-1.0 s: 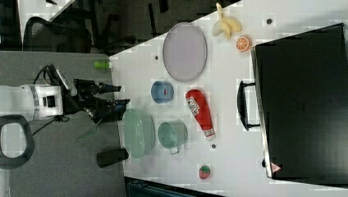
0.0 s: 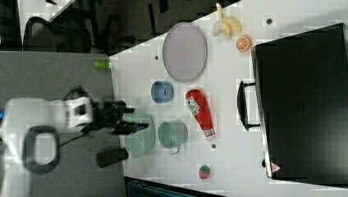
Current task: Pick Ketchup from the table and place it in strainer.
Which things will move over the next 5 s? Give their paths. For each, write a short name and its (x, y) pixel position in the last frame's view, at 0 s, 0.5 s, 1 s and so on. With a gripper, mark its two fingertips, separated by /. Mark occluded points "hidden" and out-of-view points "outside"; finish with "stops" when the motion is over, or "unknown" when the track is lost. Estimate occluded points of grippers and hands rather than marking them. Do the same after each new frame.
red ketchup bottle: (200, 112) (200, 112) (200, 112) (200, 112) (196, 108) (180, 104) (159, 109) (144, 120) (129, 132) (124, 137) (129, 138)
robot gripper: (134, 110)/(148, 126) (158, 110)/(165, 121) (182, 110)/(181, 115) (203, 109)/(196, 111) (205, 109)/(198, 110) (191, 107)/(185, 109) (170, 113)/(165, 114) (154, 124)/(149, 125) (138, 135)/(134, 136) (122, 134)/(122, 138) (106, 121)/(112, 131)

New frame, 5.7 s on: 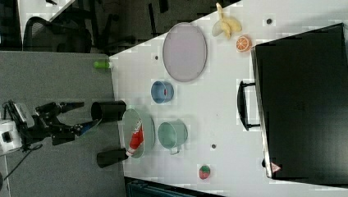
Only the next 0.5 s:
robot gripper: (84, 104)/(99, 121) (126, 101)/(138, 130)

